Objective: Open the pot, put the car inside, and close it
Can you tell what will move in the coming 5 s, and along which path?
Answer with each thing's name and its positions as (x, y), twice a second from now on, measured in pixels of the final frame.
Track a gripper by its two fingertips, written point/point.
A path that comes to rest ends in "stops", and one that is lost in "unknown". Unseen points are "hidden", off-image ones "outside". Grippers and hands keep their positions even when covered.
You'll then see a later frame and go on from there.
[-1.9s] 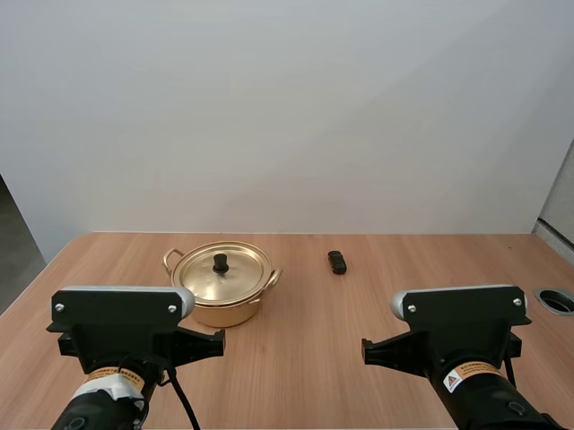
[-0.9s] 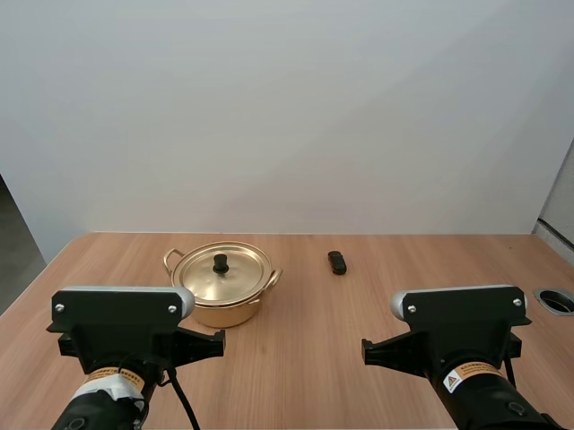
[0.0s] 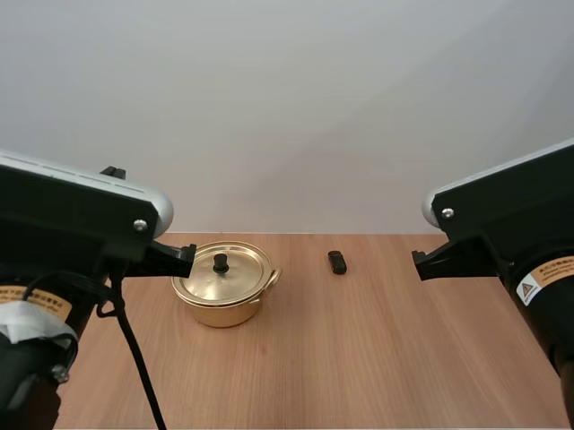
gold pot lid with black knob: (222, 272) (222, 272) (222, 272) (222, 272) (222, 272) (212, 232) (197, 164) (182, 96) (181, 91) (184, 92) (187, 92)
robot's left gripper: (114, 178)/(114, 178) (157, 143)/(157, 144) (185, 199)/(223, 217) (207, 247)/(238, 257) (211, 258)/(233, 265) (215, 257)/(228, 262) (218, 167)/(234, 171) (158, 76)/(183, 82) (159, 84)/(184, 90) (160, 86)/(185, 92) (164, 86)/(189, 91)
robot's right gripper: (488, 193)/(488, 193) (437, 236)/(437, 236) (418, 249)/(418, 249) (421, 249)/(421, 249) (423, 249)/(423, 249) (423, 250)/(423, 250) (401, 220)/(401, 220) (352, 174)/(393, 162) (336, 221)/(369, 215) (331, 251)/(360, 245) (327, 259)/(354, 251)

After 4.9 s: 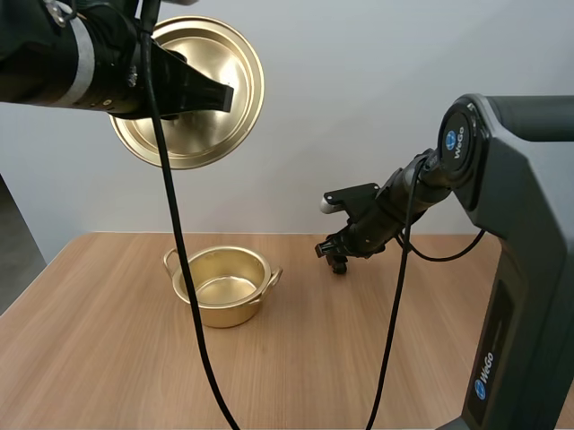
gold pot lid with black knob: (187, 92) (189, 92) (192, 92) (194, 91) (195, 92) (198, 93) (204, 145) (212, 249) (219, 262) (218, 274) (218, 272)
small black toy car: (337, 262) (327, 244) (317, 225) (274, 210) (235, 239) (231, 291) (229, 294) (229, 294) hidden hidden hidden
robot's left gripper: (164, 85)/(189, 91) (163, 89)/(187, 95) (164, 89)/(188, 94) (171, 85)/(195, 90) (173, 88)/(197, 92) (174, 87)/(198, 92) (186, 159)/(205, 165) (203, 239)/(217, 243) (214, 253)/(226, 260) (214, 267)/(226, 274) (206, 244)/(236, 260)
robot's right gripper: (331, 261)/(357, 254) (326, 268)/(350, 261) (333, 255)/(347, 250) (287, 217)/(300, 212) (209, 273)/(217, 264) (232, 288)/(245, 272) (305, 207)/(305, 207) (384, 167)/(384, 167) (391, 150)/(391, 150) (387, 153)/(387, 153) (386, 158)/(386, 158)

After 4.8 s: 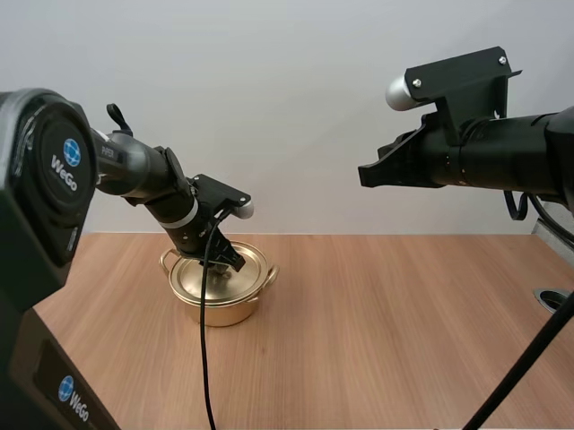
robot's left gripper: (213, 262)/(227, 270) (200, 176)/(240, 188) (181, 126)/(235, 124) (133, 199)/(197, 206) (132, 300)/(190, 304) (120, 308)/(180, 307) (117, 310)/(177, 308) (149, 310)/(150, 310) stops
robot's right gripper: (387, 155)/(387, 155) (385, 183)/(385, 183) (370, 191)/(370, 191) (356, 207)/(356, 207) (353, 204)/(353, 204) (360, 206)/(360, 206) (364, 214)/(364, 214) (393, 225)/(393, 225) (441, 248)/(441, 248) (440, 290)/(440, 290) (408, 318)/(408, 318)

